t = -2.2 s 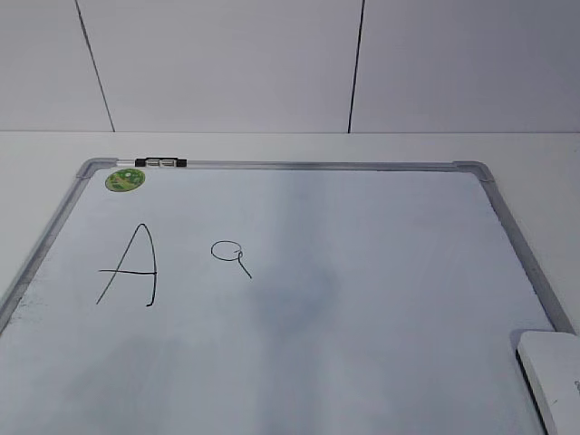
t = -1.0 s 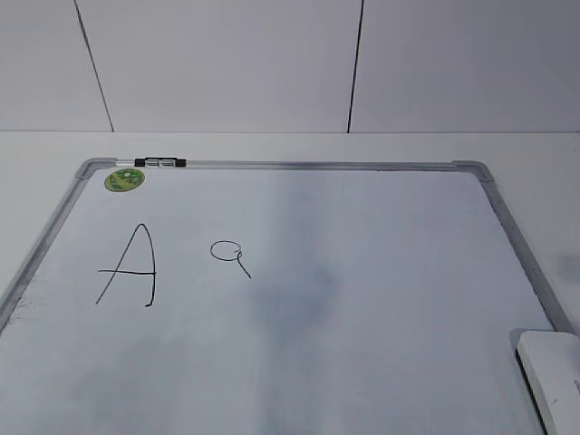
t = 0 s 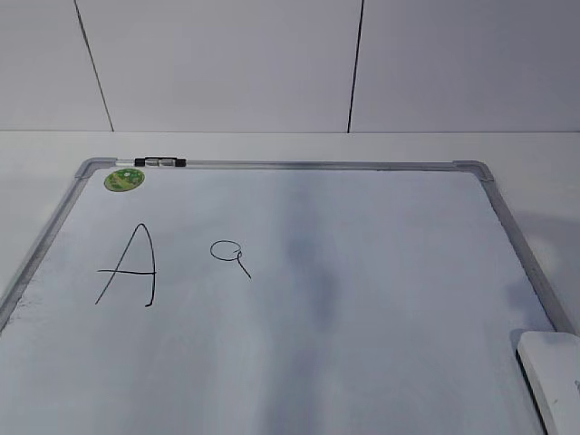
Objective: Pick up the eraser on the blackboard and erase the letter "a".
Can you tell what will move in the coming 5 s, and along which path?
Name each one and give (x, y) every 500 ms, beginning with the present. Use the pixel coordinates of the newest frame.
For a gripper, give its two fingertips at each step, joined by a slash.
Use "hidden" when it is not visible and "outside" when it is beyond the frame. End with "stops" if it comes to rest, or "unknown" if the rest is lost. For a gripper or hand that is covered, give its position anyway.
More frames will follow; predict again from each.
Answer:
robot's left gripper: outside outside/(20, 233) (34, 268)/(55, 270) (44, 280)/(64, 282) (56, 283)/(58, 283) stops
robot's right gripper: outside outside outside outside outside outside outside (556, 391)/outside (548, 415)/outside (545, 421)/outside (550, 423)/outside

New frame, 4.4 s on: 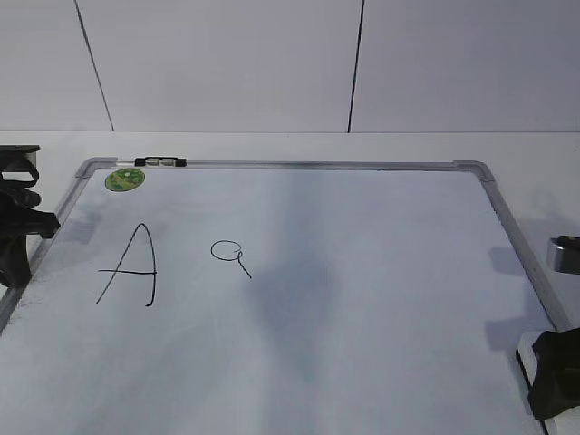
white board eraser: (560, 387) (562, 383) (564, 380) (534, 353) (466, 297) (397, 240) (335, 223) (276, 228) (269, 230) stops
robot's right gripper: (545, 421)/outside (550, 422)/outside (552, 424)/outside (560, 371)/outside (553, 339)/outside (406, 250)/(454, 234) (281, 217)/(320, 202) (242, 230)/(281, 214) (242, 240)/(279, 224) (246, 242)/(289, 221) (248, 240)/(290, 218)

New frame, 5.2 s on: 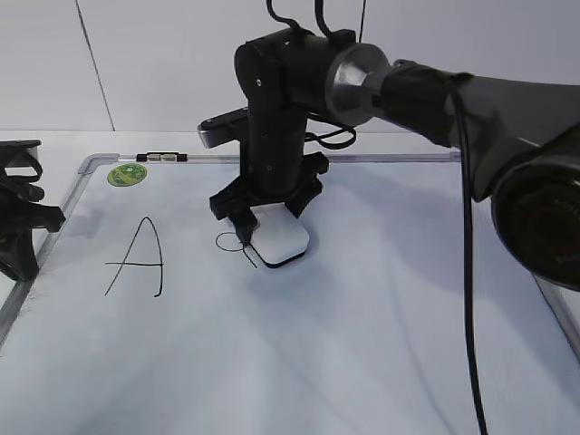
white board eraser: (271, 230) (271, 229) (270, 229) (250, 243) (285, 223) (247, 248) (247, 246) (254, 239) (253, 237) (267, 227) (291, 214)
robot's right gripper: (248, 238)/(290, 216) (248, 235)/(290, 212) (250, 234)/(287, 214) (208, 257)/(247, 235) (260, 228)/(297, 208) (247, 234)/(286, 216) (200, 262)/(240, 238) (245, 237)/(283, 218) (185, 274)/(226, 248) (268, 223)/(306, 207) (218, 250)/(256, 229)

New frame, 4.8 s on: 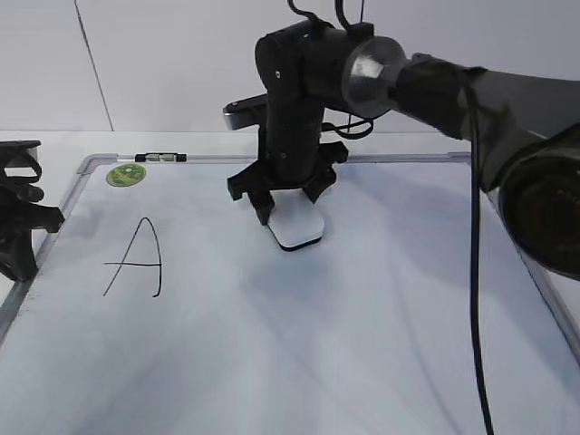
white board eraser: (291, 215) (292, 213) (293, 210) (311, 202) (400, 183) (482, 218) (507, 224) (505, 227) (504, 233) (503, 236) (502, 238)
robot's right gripper: (261, 226)/(299, 210) (199, 262)/(239, 239) (264, 223)/(303, 210) (275, 189)/(316, 183) (375, 181)/(418, 174) (463, 212)/(511, 208) (493, 224)/(540, 221) (480, 225)/(525, 222) (482, 232)/(526, 228) (481, 235)/(527, 231) (485, 218)/(535, 213)

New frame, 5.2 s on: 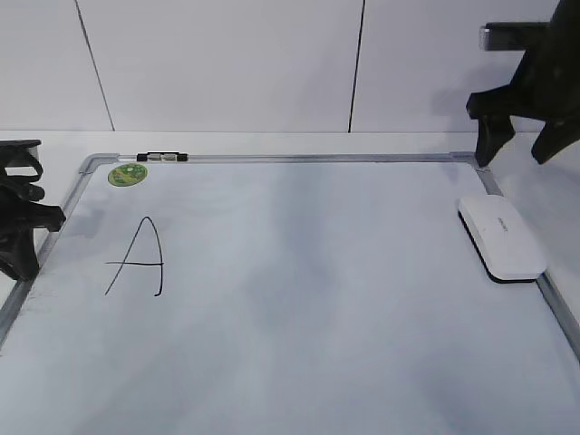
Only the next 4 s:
robot's left gripper: (67, 276)/(70, 276) (61, 245)/(81, 246) (12, 211)/(35, 212) outside outside outside outside stops
robot's right gripper: (488, 167)/(538, 163) (486, 137)/(536, 134) (523, 101)/outside outside outside outside outside outside outside

